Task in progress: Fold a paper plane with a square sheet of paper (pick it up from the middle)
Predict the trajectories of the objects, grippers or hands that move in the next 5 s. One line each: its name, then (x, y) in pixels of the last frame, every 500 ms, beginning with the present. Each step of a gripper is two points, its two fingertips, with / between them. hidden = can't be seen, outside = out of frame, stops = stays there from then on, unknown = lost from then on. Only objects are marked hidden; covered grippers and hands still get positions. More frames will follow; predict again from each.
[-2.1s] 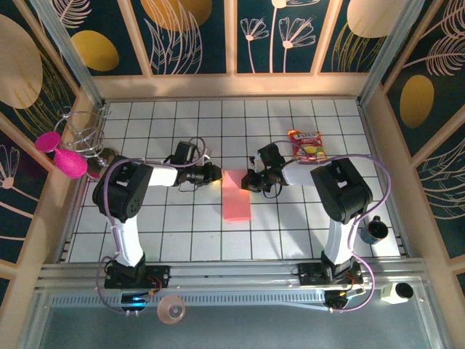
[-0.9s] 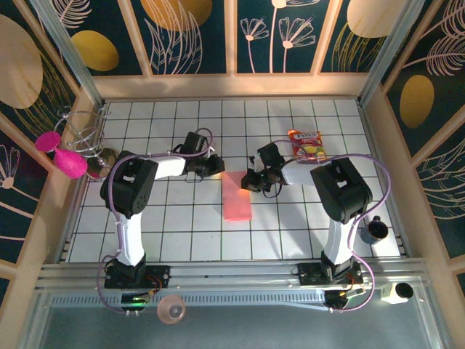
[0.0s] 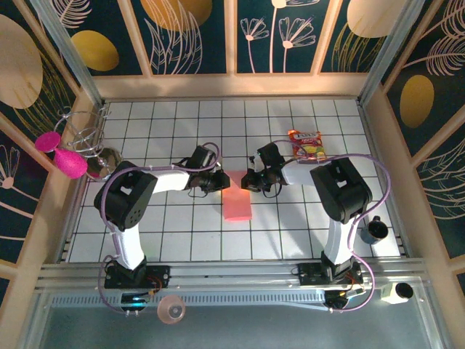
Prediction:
pink folded paper: (237, 196) (236, 194) (238, 182) stops
robot's left gripper: (225, 186)/(228, 185) (214, 180)/(217, 179) (223, 182)/(228, 179) (233, 189)/(236, 187) (231, 195)/(234, 193) (228, 199)/(231, 198) (219, 196)/(224, 195) (230, 179)/(237, 176) stops
robot's right gripper: (243, 190)/(243, 190) (243, 188)/(243, 188) (245, 173)/(245, 173) (243, 171)/(243, 171) (242, 180)/(242, 180) (242, 180)/(242, 180) (241, 177)/(242, 177) (252, 175)/(257, 178) (249, 193)/(256, 197) (246, 195)/(251, 199) (245, 193)/(247, 195)

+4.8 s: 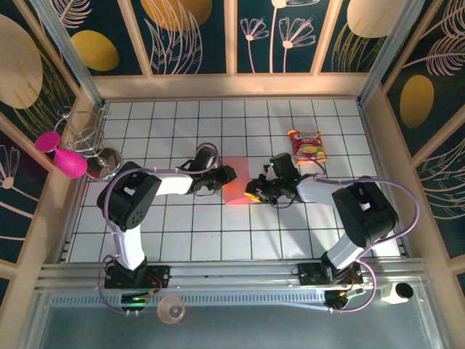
robot's left gripper: (229, 181)/(234, 177) (229, 181)/(235, 177) (231, 170)/(237, 167) (231, 176)/(236, 173) (231, 176)/(236, 174) (231, 174)/(236, 171) stops
robot's right gripper: (245, 192)/(248, 195) (247, 195)/(247, 195) (252, 200)/(252, 200) (252, 200)/(252, 200) (242, 193)/(242, 193) (237, 188)/(237, 188) stops

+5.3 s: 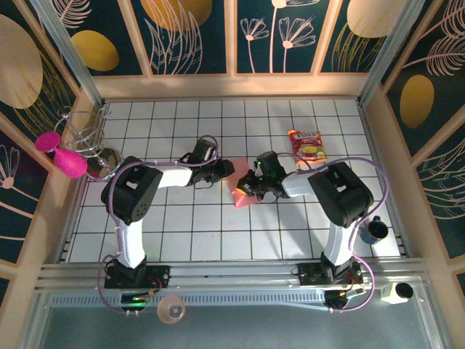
robot's left gripper: (227, 173)/(233, 171) (227, 173)/(233, 171) (227, 173)/(233, 171) (227, 173)/(233, 170) (218, 158)/(224, 154) (222, 167)/(225, 166) (233, 181)/(233, 181) (232, 187)/(232, 187) (230, 187)/(230, 187) (231, 183)/(231, 183) (231, 183)/(231, 183)
robot's right gripper: (236, 188)/(236, 188) (237, 188)/(237, 188) (236, 188)/(236, 188) (236, 188)/(237, 188) (232, 184)/(236, 188) (234, 186)/(236, 188) (236, 189)/(237, 189) (236, 189)/(236, 189) (237, 183)/(237, 183) (244, 178)/(244, 178) (245, 181)/(245, 181)

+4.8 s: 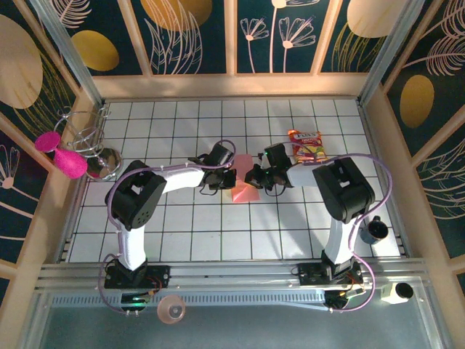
robot's left gripper: (231, 183)/(231, 183) (235, 178)/(235, 178) (242, 186)/(242, 186) (240, 192)/(240, 192) (238, 192)/(238, 192) (238, 195)/(238, 195) (228, 204)/(228, 204) (237, 192)/(237, 192) (233, 195)/(233, 195) stops
robot's right gripper: (245, 181)/(245, 181) (245, 181)/(245, 181) (245, 181)/(245, 181) (245, 181)/(245, 181) (245, 181)/(245, 181) (245, 181)/(246, 181) (246, 181)/(246, 181) (245, 181)/(246, 181) (245, 180)/(245, 180) (239, 171)/(239, 171) (238, 184)/(238, 184)

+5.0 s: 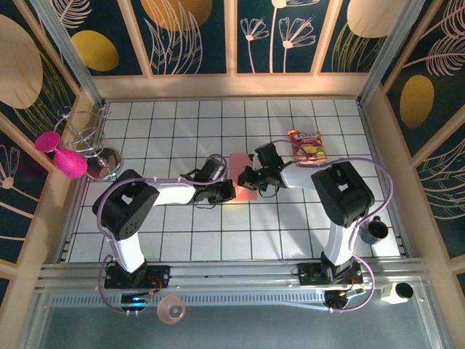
robot's left gripper: (233, 196)/(233, 196) (234, 194)/(234, 194) (233, 196)/(233, 196) (232, 195)/(232, 195) (233, 195)/(233, 195) (232, 195)/(232, 195) (231, 197)/(231, 197) (229, 183)/(231, 183) (239, 172)/(243, 171) (232, 175)/(237, 173) (231, 177)/(235, 175)
robot's right gripper: (238, 184)/(238, 184) (238, 186)/(238, 187) (237, 185)/(237, 186) (240, 186)/(240, 186) (258, 167)/(258, 167) (242, 179)/(242, 179) (243, 183)/(243, 183) (242, 178)/(243, 178) (252, 171)/(257, 175) (250, 174)/(255, 179) (246, 179)/(250, 183)

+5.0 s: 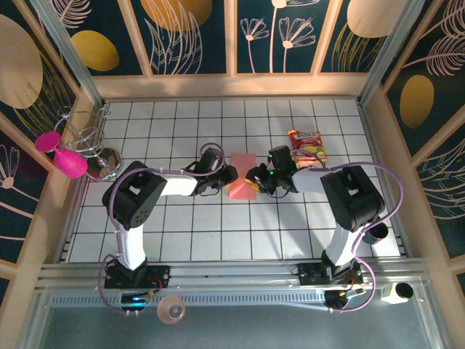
pink folded paper: (243, 176) (243, 176) (243, 175) (244, 169) (242, 150) (239, 147) (240, 145) (240, 144) (238, 148) (235, 155) (232, 162)
robot's left gripper: (231, 177)/(235, 175) (231, 177)/(235, 175) (230, 176)/(236, 173) (214, 161)/(225, 154) (218, 153)/(228, 145) (228, 155)/(233, 150) (230, 153)/(232, 151) (231, 153)/(232, 152) (221, 155)/(221, 155) (202, 149)/(202, 149) (227, 170)/(229, 170)
robot's right gripper: (246, 179)/(250, 183) (243, 177)/(246, 180) (238, 183)/(239, 184) (241, 169)/(242, 169) (240, 152)/(240, 152) (237, 149)/(237, 149) (238, 150)/(238, 151) (240, 154)/(241, 155) (259, 146)/(263, 149) (268, 148)/(272, 152) (284, 154)/(288, 158)

